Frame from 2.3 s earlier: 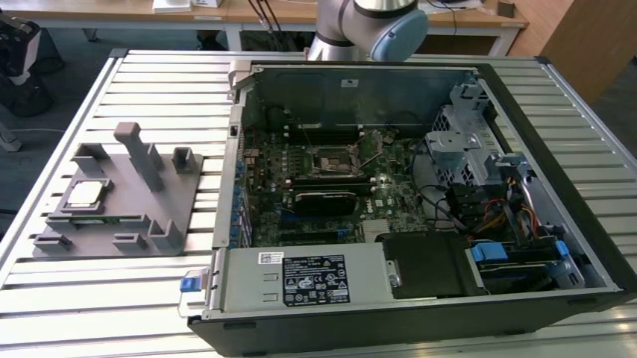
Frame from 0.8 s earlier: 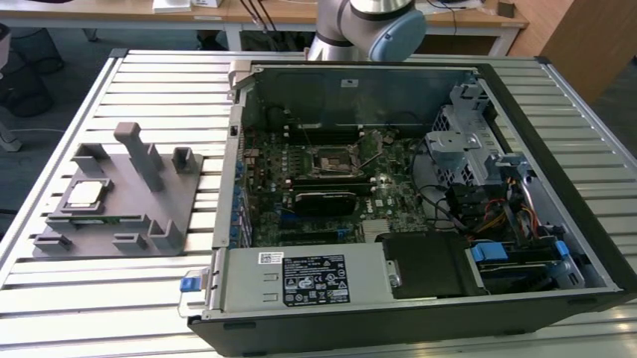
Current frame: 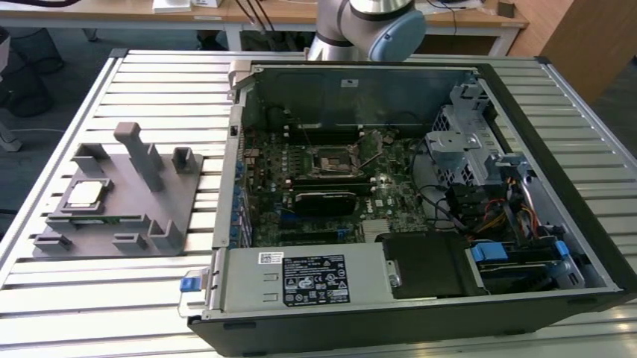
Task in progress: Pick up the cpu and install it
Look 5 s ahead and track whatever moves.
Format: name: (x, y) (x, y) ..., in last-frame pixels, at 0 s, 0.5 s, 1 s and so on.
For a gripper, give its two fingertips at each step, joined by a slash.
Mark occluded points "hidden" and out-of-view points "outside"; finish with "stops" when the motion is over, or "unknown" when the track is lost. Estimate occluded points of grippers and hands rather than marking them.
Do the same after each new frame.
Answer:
gripper: (13, 115)/(12, 115) (16, 119)/(16, 119) (20, 124)/(20, 124) (22, 125)/(21, 125) (23, 127)/(23, 127) (24, 128)/(23, 128) (32, 131)/(18, 131) (40, 135)/(12, 135) (47, 136)/(5, 136) stops

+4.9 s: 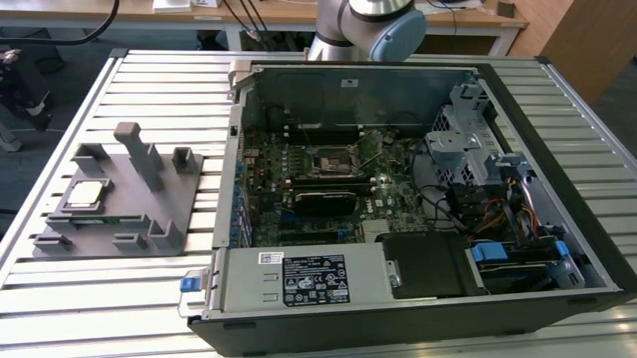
gripper: (50, 138)/(3, 138) (52, 139)/(5, 140) (54, 142)/(7, 143) (56, 145)/(10, 146) (59, 149)/(13, 151) (61, 152)/(16, 154) (62, 154)/(17, 155) (64, 156)/(19, 157) (67, 159)/(23, 161) stops

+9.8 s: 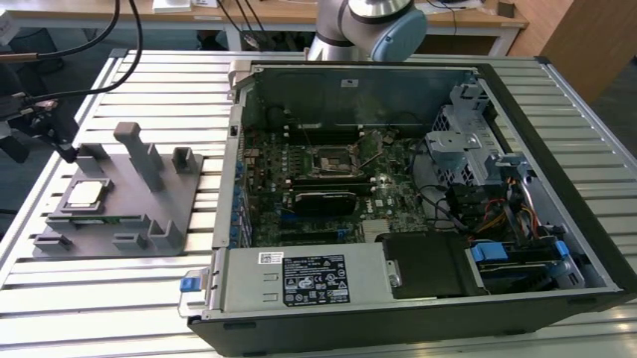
gripper: (77, 168)/(34, 168) (78, 169)/(35, 169) (79, 170)/(37, 170) (80, 171)/(38, 172) (82, 173)/(39, 174) (83, 174)/(41, 175) (85, 177)/(44, 178) (88, 180)/(46, 181) (90, 183)/(49, 185) (93, 186)/(52, 187) (95, 188)/(56, 189)

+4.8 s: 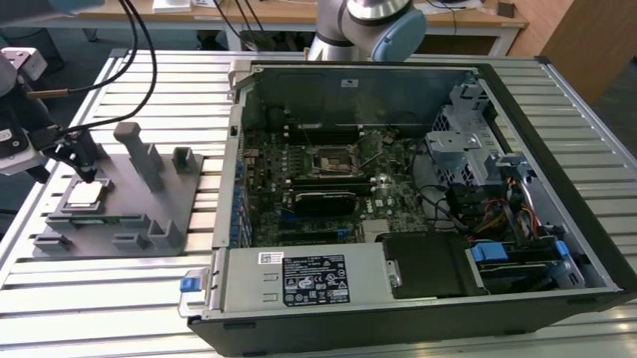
gripper: (94, 187)/(54, 189) (97, 189)/(57, 190) (99, 193)/(60, 193) (102, 195)/(64, 196) (103, 197)/(66, 198) (104, 198)/(67, 199) (106, 199)/(69, 200) (107, 201)/(70, 202) (107, 202)/(70, 203) (105, 203)/(73, 203) (103, 203)/(76, 204)

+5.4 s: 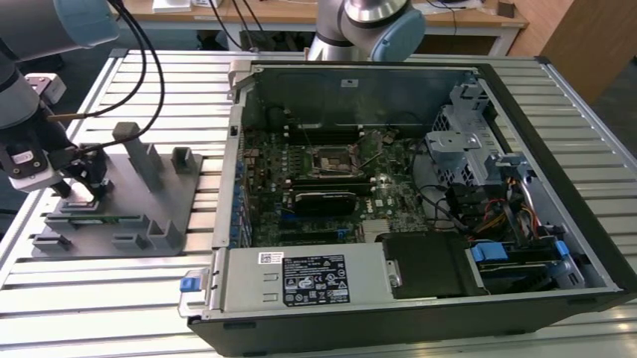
square silver CPU: (82, 192) (79, 189) (77, 186) (75, 184) (73, 183) (71, 181) (69, 179) (67, 177) (65, 175) (63, 172) (61, 170)
gripper: (102, 202)/(75, 203) (101, 200)/(73, 201) (99, 198)/(71, 198) (97, 196)/(69, 196) (96, 194)/(68, 195) (94, 192)/(66, 192) (93, 190)/(64, 190) (91, 188)/(62, 189) (90, 186)/(61, 187) (88, 183)/(58, 184) (85, 181)/(56, 181)

